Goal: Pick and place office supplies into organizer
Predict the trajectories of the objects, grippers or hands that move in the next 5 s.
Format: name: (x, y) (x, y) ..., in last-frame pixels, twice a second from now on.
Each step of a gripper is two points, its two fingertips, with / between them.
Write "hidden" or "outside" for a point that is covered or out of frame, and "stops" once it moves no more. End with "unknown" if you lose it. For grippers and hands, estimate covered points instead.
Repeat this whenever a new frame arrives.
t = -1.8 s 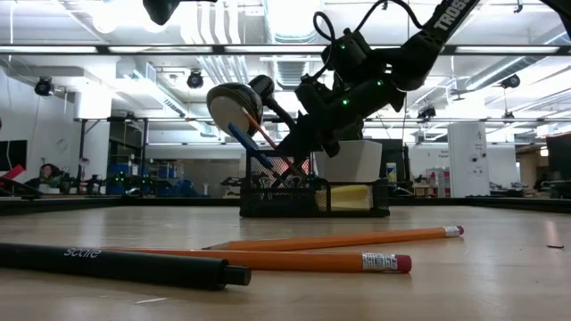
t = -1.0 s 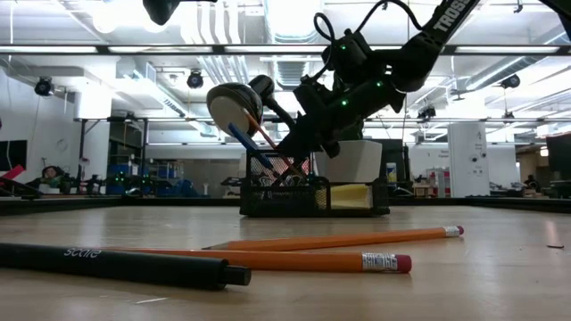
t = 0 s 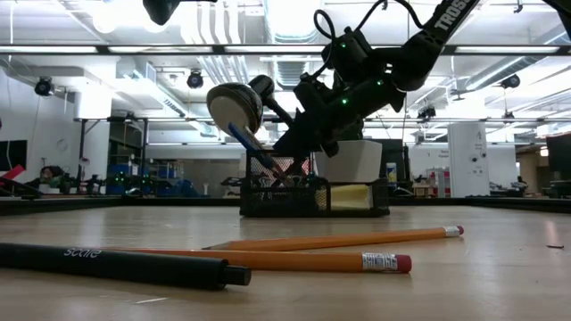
robot's right gripper: (274, 151)/(277, 154) (272, 150)/(275, 153) (269, 147)/(272, 150) (261, 126)/(265, 130) (285, 70)/(285, 77) (319, 26)/(311, 42) (362, 3)/(340, 31) (367, 112)/(339, 124) (391, 205)/(359, 207) (417, 245)/(382, 241) (395, 245)/(380, 241)

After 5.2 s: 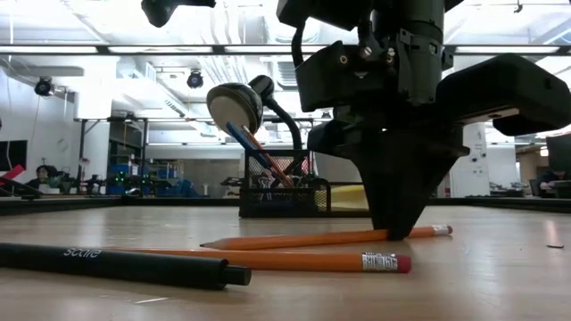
orange pencil: (328, 238) (319, 187) (310, 136) (301, 101) (292, 89) (285, 84) (280, 99) (274, 116) (275, 127) stops
robot's right gripper: (391, 244)/(384, 242) (408, 238)/(408, 238) (369, 166)/(369, 166) (315, 101)/(315, 101) (293, 92)/(293, 92) (288, 96)/(288, 96) (280, 104)/(280, 105) (276, 130)/(276, 130) (279, 142)/(279, 142) stops

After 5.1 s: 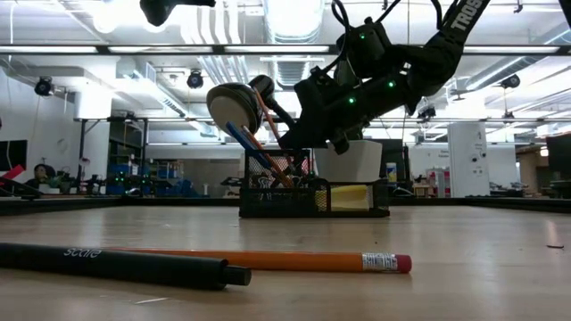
orange pencil: (276, 131) (275, 131) (274, 138) (273, 156) stops
robot's right gripper: (279, 145)/(279, 145) (279, 145)/(279, 145) (278, 144)/(280, 145) (277, 143)/(281, 146) (279, 87)/(283, 92) outside/(309, 4) outside outside/(356, 1) outside outside outside

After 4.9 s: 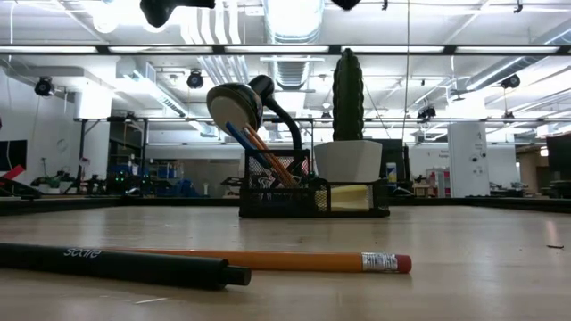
orange pencil: (248, 259) (248, 259) (248, 259) (248, 259) (248, 259) (248, 259) (235, 257) (241, 255) (285, 223) (283, 126) (274, 59)
robot's left gripper: (213, 3)/(214, 2) (206, 18)/(206, 18) (206, 18)/(206, 18) (206, 19)/(207, 18) (207, 19)/(207, 18) (206, 19)/(207, 18) (206, 19)/(207, 18) (206, 19)/(207, 18) (206, 19)/(206, 18) (205, 18)/(205, 18) (194, 12)/(194, 11)
robot's right gripper: outside (271, 26)/(279, 61) (212, 104)/(236, 136) (244, 205)/(259, 208) (265, 259)/(271, 250) (278, 280)/(283, 267) (284, 279)/(285, 277) (291, 277)/(291, 276) (331, 242)/(330, 242) (338, 134)/(338, 134) (301, 64)/(301, 64)

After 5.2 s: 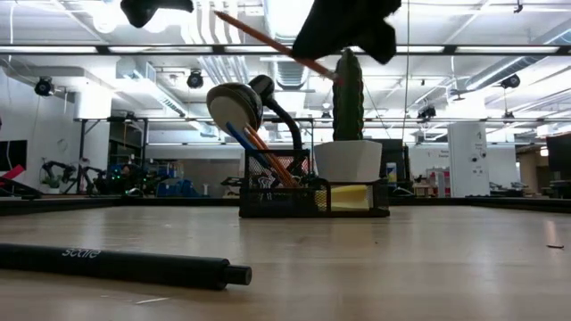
orange pencil: (279, 47) (277, 55) (276, 64) (276, 84) (270, 110) (271, 125) (273, 127) (276, 123) (275, 120) (277, 133) (274, 143)
robot's left gripper: (191, 8)/(191, 7) (191, 4)/(191, 4) (192, 7)/(192, 6) (199, 17)/(199, 17) (203, 26)/(203, 25) stops
robot's right gripper: (295, 59)/(295, 59) (281, 67)/(282, 68) (275, 82)/(275, 83) (282, 90)/(282, 90) (272, 127)/(273, 127) (277, 143)/(277, 143) (278, 143)/(278, 143) (284, 139)/(284, 140) (280, 135)/(280, 135) (283, 144)/(283, 144) (282, 141)/(282, 143)

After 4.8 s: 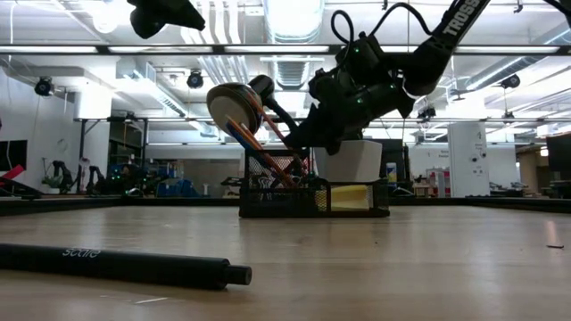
orange pencil: (277, 133) (269, 158) stops
robot's left gripper: (203, 26)/(203, 25) (203, 26)/(203, 25) (203, 26)/(203, 25) (209, 12)/(209, 8) (229, 5)/(229, 0) (225, 24)/(218, 5) (145, 40)/outside (11, 143)/outside outside outside outside
robot's right gripper: (283, 143)/(283, 143) (281, 141)/(282, 144) (285, 102)/(286, 105) outside outside (411, 36)/(410, 39) (411, 38)/(410, 41) (411, 39)/(410, 43) (411, 41)/(410, 45) (410, 44)/(409, 47) (409, 46)/(408, 49)

